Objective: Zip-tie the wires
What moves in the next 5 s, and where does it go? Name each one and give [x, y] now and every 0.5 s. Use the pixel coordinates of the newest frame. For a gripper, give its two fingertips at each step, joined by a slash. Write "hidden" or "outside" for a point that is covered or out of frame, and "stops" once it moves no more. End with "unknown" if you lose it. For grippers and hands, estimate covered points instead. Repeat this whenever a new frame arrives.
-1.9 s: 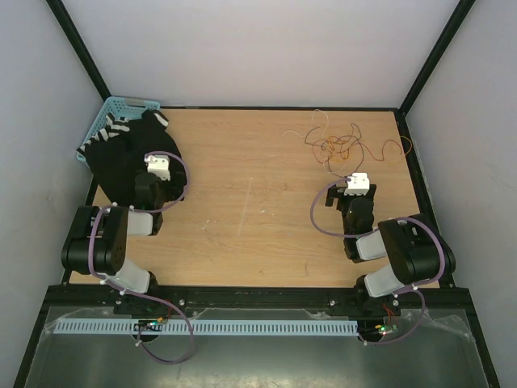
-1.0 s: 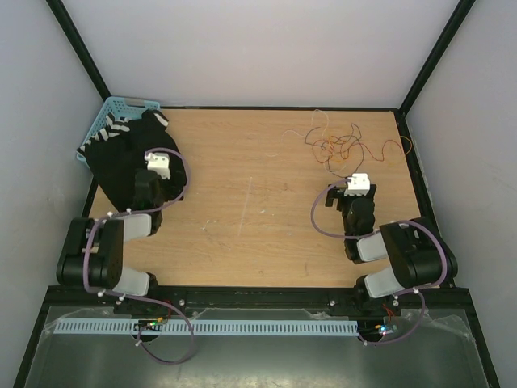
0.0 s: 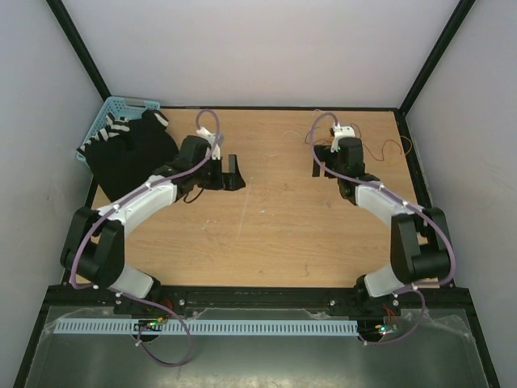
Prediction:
clear zip tie: [245, 206] [245, 206] [245, 206] [245, 206] [210, 183] [204, 177] stops
red wire: [362, 147] [362, 147] [362, 147] [362, 147] [362, 147] [362, 147] [362, 147] [362, 144] [342, 110] [339, 99] [342, 100]
white wire: [313, 135] [313, 135] [313, 135] [313, 135] [313, 135] [313, 135] [313, 135] [313, 135] [308, 136] [330, 136] [338, 136]
dark wire: [340, 150] [340, 150] [340, 150] [340, 150] [340, 150] [340, 150] [340, 150] [339, 150] [331, 157] [330, 164] [329, 167]
yellow wire: [334, 146] [334, 146] [334, 146] [334, 146] [334, 146] [334, 146] [334, 146] [334, 145] [330, 128] [332, 138] [335, 145]
robot's left gripper: [221, 182]/[244, 184] [235, 184]/[258, 191] [242, 182]/[253, 186] [243, 182]/[244, 182] [217, 159]/[217, 159] [198, 153]/[211, 152] [194, 139]/[217, 137] [196, 132]/[220, 132] [205, 123]/[225, 130] [239, 137]/[257, 143] [301, 132]/[319, 147]
robot's right gripper: [316, 164]/[340, 162] [309, 167]/[331, 165] [316, 168]/[338, 166] [320, 167]/[344, 165] [320, 172]/[343, 170] [309, 162]/[328, 159] [304, 153]/[318, 152] [310, 139]/[310, 139] [347, 30]/[347, 30] [352, 25]/[352, 25] [357, 35]/[357, 35]

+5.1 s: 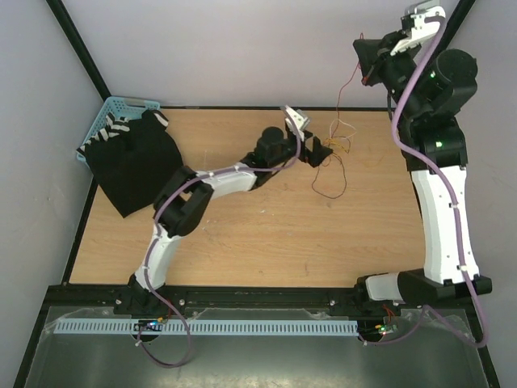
red wire: [343, 101] [345, 109] [367, 99] [423, 120] [440, 137] [451, 153] [348, 126] [310, 129] [311, 132] [311, 135] [312, 138]
white wire: [338, 136] [338, 147] [325, 150] [314, 144] [301, 141] [296, 144] stops
yellow wire: [335, 145] [334, 158] [320, 155] [312, 155] [305, 158] stops
robot's left gripper: [313, 134]/[332, 150] [335, 136]/[340, 140] [319, 148]/[322, 150] [311, 140]/[316, 142] [294, 141]/[301, 143] [295, 137]/[314, 146] [270, 134]/[285, 141] [228, 161]/[247, 168] [248, 186]/[266, 197] [267, 193]/[284, 205] [285, 205]/[300, 218]
robot's right gripper: [358, 40]/[358, 40] [362, 53]/[362, 53] [425, 41]/[425, 41] [503, 77]/[503, 77] outside [455, 70]/[455, 70] [371, 67]/[371, 67] [324, 58]/[324, 58] [324, 51]/[324, 51] [325, 58]/[325, 58] [327, 65]/[327, 65]

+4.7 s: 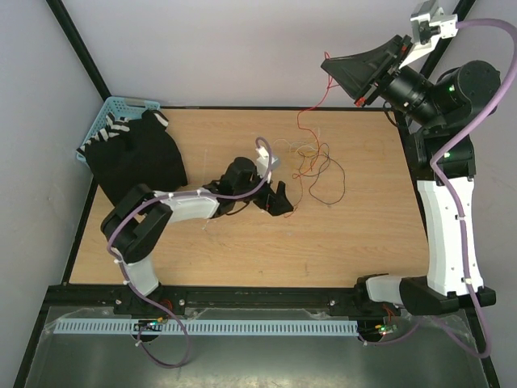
red wire: [310, 136] [314, 139] [297, 149] [292, 169] [287, 189] [285, 202] [288, 203] [290, 203] [288, 204] stops
robot's left gripper: [276, 196]/[293, 208] [291, 212]/[297, 217] [254, 197]/[255, 197] [195, 181]/[195, 181] [194, 197]/[195, 197] [197, 207]/[198, 207] [205, 215]/[205, 216] [209, 215]/[211, 215] [209, 208]/[220, 212] [199, 179]/[226, 186] [200, 150]/[225, 158]
robot's right gripper: [326, 60]/[326, 60] [328, 66]/[328, 66] [341, 83]/[341, 83] [376, 147]/[376, 147] [396, 185]/[396, 185] [389, 195]/[389, 195] [391, 205]/[391, 205] [385, 201]/[393, 205] [379, 182]/[400, 193] [358, 165]/[378, 173] [317, 138]/[334, 139]

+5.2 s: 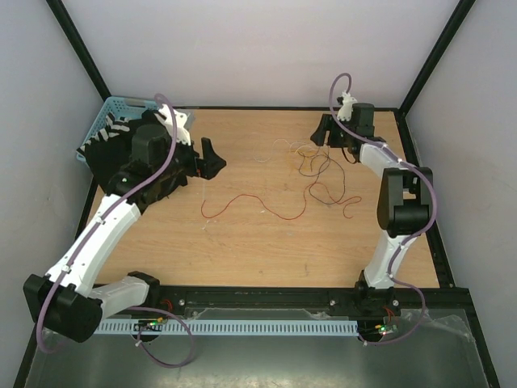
white wire: [296, 144] [296, 144] [296, 142] [300, 133] [315, 103] [323, 89] [332, 89] [338, 98] [338, 99] [337, 101] [330, 94]
dark wire: [324, 171] [324, 171] [324, 170] [325, 168] [327, 162] stops
yellow wire: [307, 158] [307, 158] [307, 155] [307, 150] [304, 141] [303, 137] [304, 139] stops
robot's left gripper: [200, 154]/[225, 161] [200, 158]/[224, 164] [199, 158]/[223, 164] [203, 148]/[225, 155] [227, 137]/[245, 147] [241, 139]/[259, 149] [279, 134]/[295, 146] [297, 140]/[312, 152] [308, 138]/[322, 150] [318, 130]/[330, 139] [312, 118]/[312, 119]
robot's right gripper: [312, 138]/[328, 138] [304, 145]/[316, 144] [308, 149]/[308, 149] [333, 97]/[333, 97] [351, 34]/[351, 34] [360, 18]/[360, 18] [391, 18]/[391, 18] [386, 25]/[386, 25] [389, 31]/[389, 31] [388, 38]/[388, 38] [402, 53]/[402, 53]

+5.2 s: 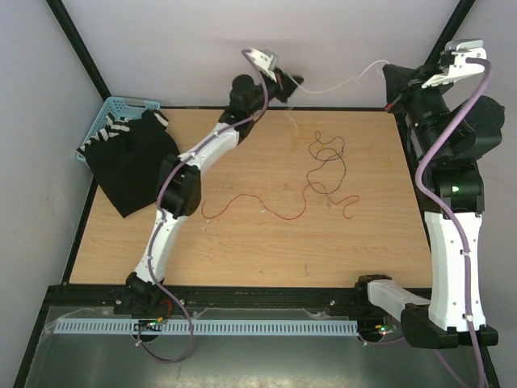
white wire: [325, 88] [307, 92] [277, 133] [267, 167] [268, 186] [275, 192] [282, 195] [288, 196] [293, 196] [292, 197] [286, 198]
robot's left gripper: [303, 79]/[304, 79] [273, 58]/[274, 58] [215, 124]/[216, 124] [199, 165]/[199, 166] [208, 189]/[208, 189] [213, 198]/[214, 198] [216, 202]/[217, 203] [218, 203]/[221, 206] stops
robot's right gripper: [390, 64]/[390, 64] [377, 84]/[377, 84] [350, 119]/[350, 119] [344, 157]/[344, 157] [358, 162]/[358, 162] [390, 169]/[390, 169] [400, 172]/[400, 172] [406, 171]/[406, 171] [415, 168]/[415, 168] [398, 177]/[398, 177] [380, 190]/[380, 190]

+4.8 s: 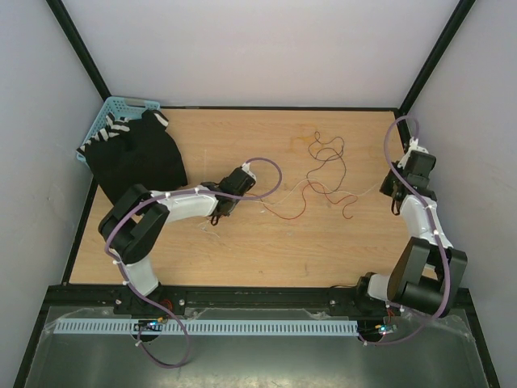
yellow wire: [305, 141] [305, 141] [305, 141] [305, 141] [305, 141] [305, 141] [305, 141] [305, 141] [307, 141] [318, 145] [338, 156]
robot's left gripper: [216, 201]/[223, 206] [217, 200]/[226, 207] [212, 184]/[230, 197] [203, 150]/[232, 161] [208, 152]/[236, 165] [208, 146]/[236, 159] [208, 149]/[235, 162] [206, 148]/[234, 160] [206, 147]/[233, 159] [208, 137]/[233, 149] [209, 135]/[233, 147]
robot's right gripper: [385, 185]/[385, 185] [370, 188]/[383, 193] [365, 171]/[383, 177] [362, 156]/[375, 170] [360, 137]/[368, 147] [361, 133]/[361, 133] [360, 140]/[365, 145] [355, 149]/[361, 154] [354, 147]/[354, 147] [372, 69]/[372, 69] [369, 90]/[369, 90]

